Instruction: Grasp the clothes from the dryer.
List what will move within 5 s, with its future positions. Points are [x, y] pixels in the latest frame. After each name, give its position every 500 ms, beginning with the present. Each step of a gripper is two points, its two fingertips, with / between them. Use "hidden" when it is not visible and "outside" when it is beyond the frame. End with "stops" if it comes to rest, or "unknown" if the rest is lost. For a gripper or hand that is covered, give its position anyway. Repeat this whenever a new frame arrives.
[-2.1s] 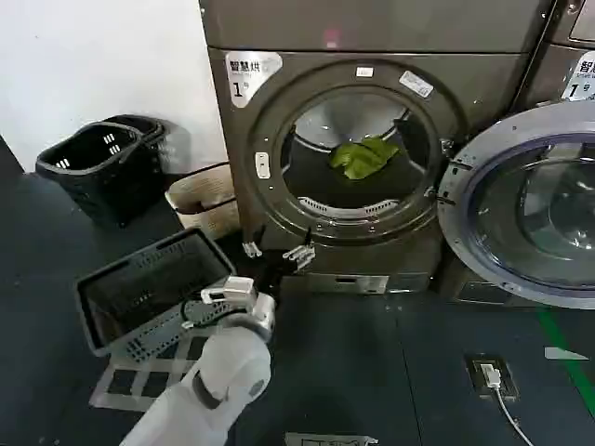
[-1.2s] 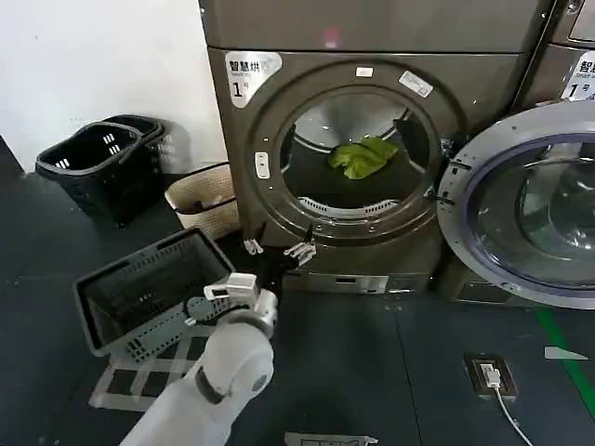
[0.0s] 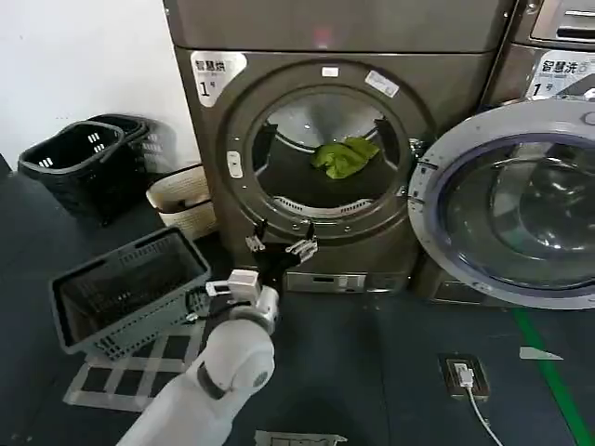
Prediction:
green cloth: [345, 157] [333, 156] [326, 156] [320, 156] [314, 156] [313, 158] [312, 163] [311, 167] [313, 174] [311, 182] [309, 190]
black robot gripper: [266, 219]/[312, 222] [264, 218]/[310, 220] [260, 216]/[306, 218] [257, 215]/[303, 216] [257, 214]/[303, 215] [257, 213]/[303, 214] [256, 212]/[303, 212] [256, 210]/[302, 210] [253, 207]/[299, 208] [250, 203]/[295, 204] [249, 201]/[295, 202]

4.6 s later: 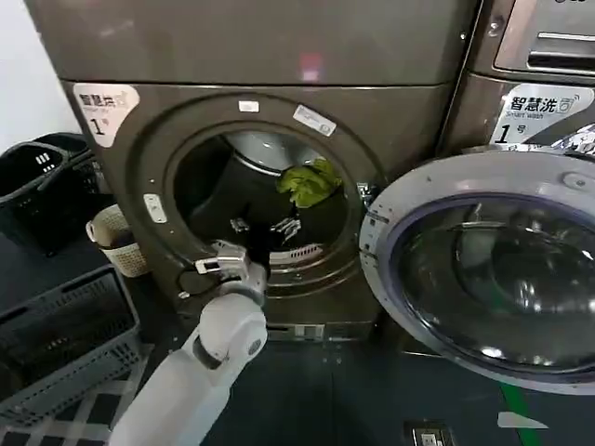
green cloth: [311, 183] [309, 192] [309, 201] [307, 214] [303, 228] hidden hidden hidden hidden hidden hidden
black robot gripper: [249, 203]/[295, 203] [249, 201]/[295, 202] [249, 200]/[295, 202] [250, 199]/[295, 202] [250, 199]/[295, 202] [251, 199]/[296, 202] [253, 199]/[298, 202] [256, 200]/[300, 203] [269, 203]/[309, 207] [282, 206]/[317, 210] [281, 222]/[313, 225]

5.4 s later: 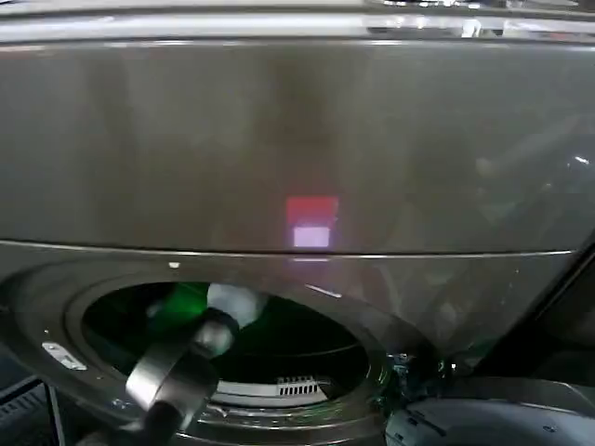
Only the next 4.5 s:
black robot gripper: [281, 234]/[310, 238] [282, 242]/[308, 246] [283, 250]/[307, 253] [288, 253]/[303, 256] [294, 253]/[301, 255] [294, 251]/[299, 252] [292, 239]/[297, 241] [291, 227]/[296, 229] [292, 222]/[296, 223] [291, 218]/[295, 220]

